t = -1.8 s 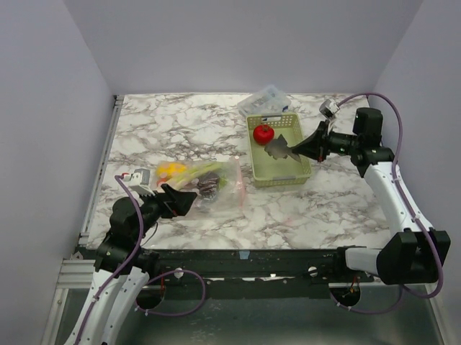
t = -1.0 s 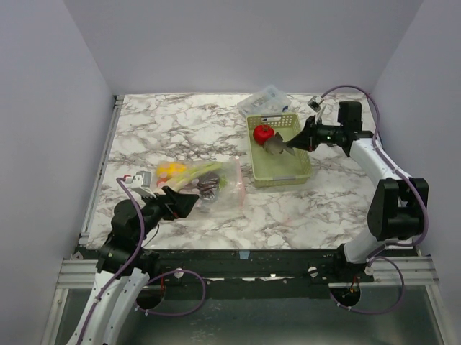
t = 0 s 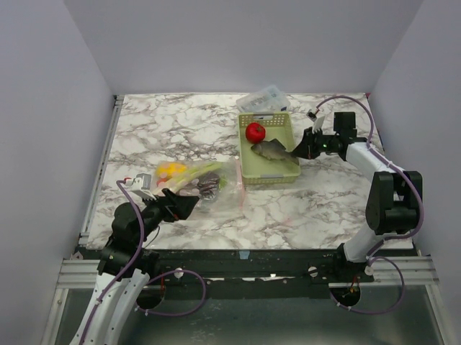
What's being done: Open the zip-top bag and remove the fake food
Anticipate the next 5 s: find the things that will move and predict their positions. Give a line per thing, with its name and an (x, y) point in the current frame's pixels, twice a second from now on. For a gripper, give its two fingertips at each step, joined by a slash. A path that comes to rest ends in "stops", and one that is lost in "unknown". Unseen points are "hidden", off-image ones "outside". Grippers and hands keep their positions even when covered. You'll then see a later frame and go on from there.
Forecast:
clear zip-top bag of fake food: (200, 184) (200, 184) (200, 184) (200, 184) (200, 184) (200, 184) (199, 184) (196, 182) (203, 167) (215, 159) (219, 178)
green toy celery: (194, 175) (194, 175) (194, 175) (194, 175) hidden (194, 175) (194, 175) hidden hidden (220, 158) (223, 174)
robot's left gripper: (181, 197)/(197, 197) (184, 196)/(200, 196) (188, 198)/(203, 196) (195, 194)/(213, 193) (217, 175)/(245, 178) (232, 170)/(252, 176) (232, 178)/(242, 182) (223, 178)/(223, 178) (196, 142)/(196, 142) (197, 130)/(197, 130) (219, 171)/(219, 171)
robot's right gripper: (291, 154)/(292, 153) (288, 157)/(290, 156) (285, 165)/(290, 159) (284, 169)/(287, 161) (283, 172)/(285, 163) (283, 174)/(285, 166) stops

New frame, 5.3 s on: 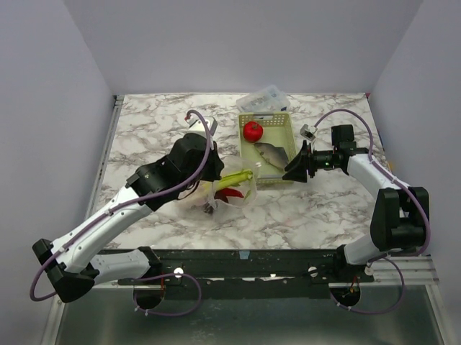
clear zip-top bag of fake food: (222, 190) (228, 158) (229, 180) (229, 197) (225, 199) (224, 200) (223, 201) stops
green toy celery: (225, 183) (236, 153) (237, 176) (236, 192) (231, 194) (229, 195) (228, 196) stops
robot's left gripper: (222, 163)/(222, 163) (208, 134)/(208, 134) (228, 175)/(228, 175) (238, 173)/(238, 173) (243, 169)/(243, 169) (249, 167)/(249, 167) (249, 176)/(249, 176) (248, 173)/(248, 173) (250, 173)/(250, 173) (250, 179)/(250, 179) (244, 181)/(244, 181)
robot's right gripper: (283, 177)/(285, 169) (283, 177)/(285, 169) (283, 176)/(285, 169) (285, 169)/(284, 155) (254, 196)/(253, 189) (249, 200)/(248, 193) (249, 209)/(249, 200) (248, 197)/(245, 180) (252, 195)/(247, 173) (250, 190)/(247, 176) (248, 180)/(247, 176)

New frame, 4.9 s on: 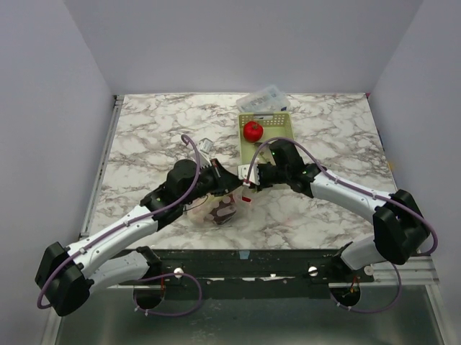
clear zip-top bag of fake food: (221, 203) (223, 203) (226, 203) (230, 202) (234, 201) (223, 207) (220, 209) (216, 210) (218, 208) (223, 205) (223, 206)
green toy celery: (227, 198) (228, 198) (230, 198) (234, 198) (237, 198) (228, 205) (223, 208) (219, 211) (221, 207) (226, 201) (225, 202)
robot's left gripper: (245, 180)/(245, 180) (238, 178)/(238, 178) (237, 178)/(237, 178) (235, 178)/(235, 178) (237, 178)/(237, 178) (242, 181)/(242, 181) (244, 183)/(244, 183) (244, 185)/(244, 185) (241, 179)/(241, 179) (241, 178)/(241, 178) (240, 182)/(240, 182)
robot's right gripper: (248, 180)/(247, 174) (244, 188)/(244, 187) (243, 190)/(243, 189) (245, 187)/(245, 186) (245, 177)/(245, 176) (255, 201)/(255, 191) (259, 213)/(252, 190) (252, 207)/(246, 186) (250, 199)/(250, 197) (244, 191)/(244, 189) (249, 204)/(249, 202)

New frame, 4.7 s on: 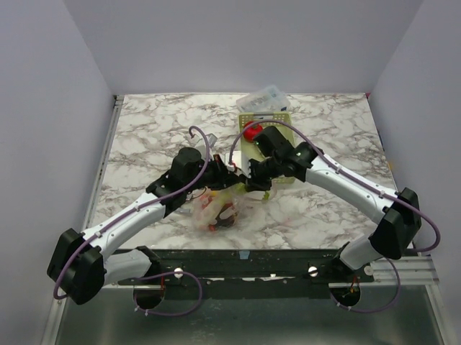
clear zip-top bag of fake food: (225, 204) (221, 207) (218, 209) (218, 212) (218, 215) (217, 216) (216, 217) (217, 217) (218, 217) (223, 216) (232, 219)
green toy celery: (228, 199) (224, 203) (220, 207) (221, 209) (223, 211) (221, 212) (220, 213) (219, 213) (218, 213) (223, 213) (230, 214)
robot's left gripper: (240, 179)/(240, 179) (242, 184)/(242, 184) (243, 188)/(243, 188) (243, 193)/(243, 193) (243, 195)/(243, 195) stops
robot's right gripper: (246, 190)/(246, 188) (245, 215)/(244, 212) (246, 206)/(245, 204) (261, 216)/(258, 202) (253, 222)/(250, 198) (250, 217)/(248, 201) (256, 217)/(254, 195) (255, 224)/(250, 207) (248, 206)/(248, 203) (251, 205)/(250, 203) (265, 185)/(265, 182)

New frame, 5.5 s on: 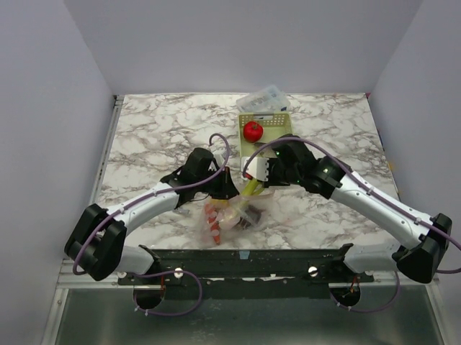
clear zip-top bag of fake food: (233, 216) (227, 211) (226, 205) (222, 208) (219, 208) (219, 204) (218, 201) (218, 199) stops
green toy celery: (239, 201) (241, 197) (246, 185) (263, 176) (277, 167) (283, 158) (290, 149) (290, 139) (289, 148) (286, 151) (288, 153)
robot's left gripper: (241, 196)/(241, 196) (235, 189)/(235, 189) (228, 183)/(228, 183) (221, 187)/(221, 187) (219, 186)/(219, 186) (216, 184)/(216, 184) (211, 181)/(211, 181) (209, 182)/(209, 182) stops
robot's right gripper: (269, 173)/(269, 170) (272, 178)/(272, 176) (282, 173)/(282, 170) (299, 174)/(300, 171) (312, 167)/(312, 165) (308, 160)/(310, 159) (299, 159)/(300, 158) (292, 161)/(293, 160) (289, 168)/(290, 168) (284, 164)/(290, 164) (293, 162)/(307, 152)

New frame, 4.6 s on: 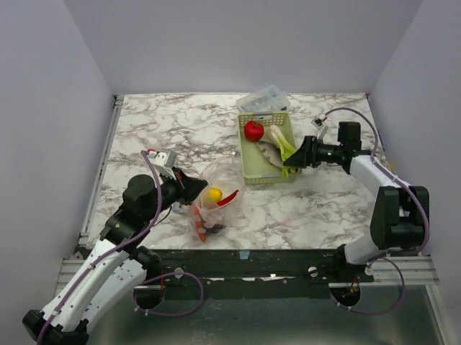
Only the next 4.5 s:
clear zip-top bag of fake food: (217, 198) (217, 197) (219, 195) (223, 192) (227, 192) (228, 194) (229, 198) stops
robot's left gripper: (206, 181)/(206, 181) (206, 181)/(206, 181) (212, 177)/(212, 177) (220, 175)/(220, 175) (222, 176)/(222, 176) (226, 177)/(226, 177) (232, 180)/(232, 180) (236, 181)/(236, 181) (240, 177)/(240, 177) (243, 175)/(243, 175)
robot's right gripper: (284, 162)/(292, 162) (294, 163)/(307, 151) (295, 161)/(300, 139) (279, 176)/(277, 151) (271, 180)/(266, 153) (263, 191)/(254, 164) (260, 198)/(250, 171) (259, 203)/(249, 176) (250, 201)/(246, 186) (247, 202)/(243, 184)

